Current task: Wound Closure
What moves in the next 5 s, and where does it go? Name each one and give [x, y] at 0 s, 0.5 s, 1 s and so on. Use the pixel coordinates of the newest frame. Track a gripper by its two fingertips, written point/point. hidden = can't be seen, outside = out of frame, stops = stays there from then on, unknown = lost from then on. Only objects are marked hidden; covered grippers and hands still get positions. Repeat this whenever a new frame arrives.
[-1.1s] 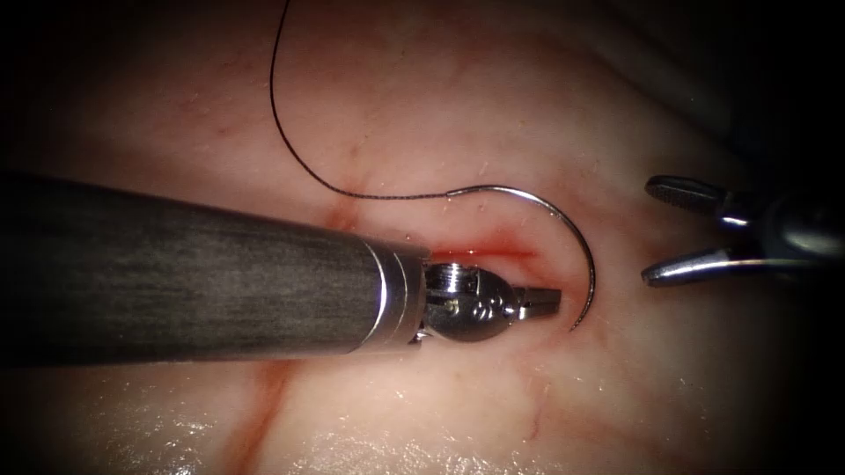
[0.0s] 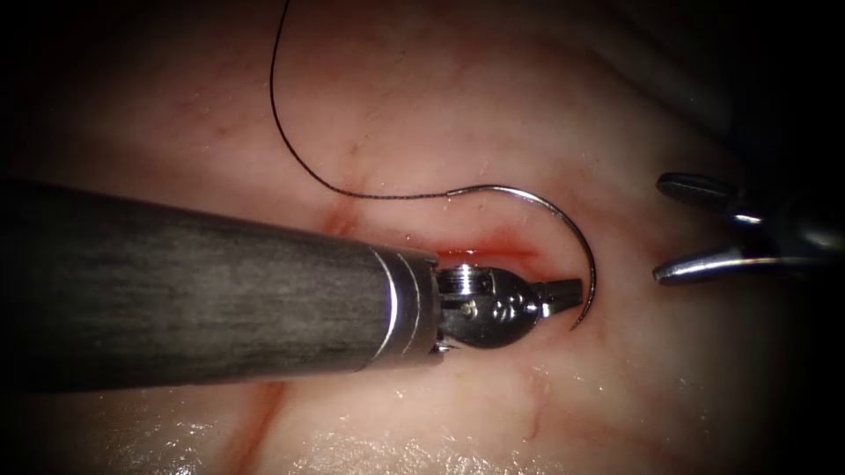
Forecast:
curved suture needle with black thread: [549, 232] [549, 232] [549, 232] [551, 228] [563, 214] [579, 194] [582, 175] [584, 156] [590, 154] [601, 160] [608, 161]
left gripper: [581, 282]/[581, 300] [576, 273]/[599, 313] [571, 263]/[616, 326] [575, 269]/[621, 328] [582, 284]/[603, 311] [573, 273]/[584, 294] [562, 256]/[570, 280] [551, 239]/[557, 266] [549, 237]/[554, 262] [558, 243]/[562, 264] [564, 245]/[568, 266]
right gripper: [657, 183]/[655, 274] [661, 185]/[658, 277] [664, 186]/[661, 280] [667, 188]/[664, 281] [671, 190]/[668, 283] [673, 176]/[666, 264] [673, 135]/[654, 208] [672, 93]/[642, 153] [667, 75]/[623, 131] [640, 77]/[589, 134] [623, 77]/[570, 134]

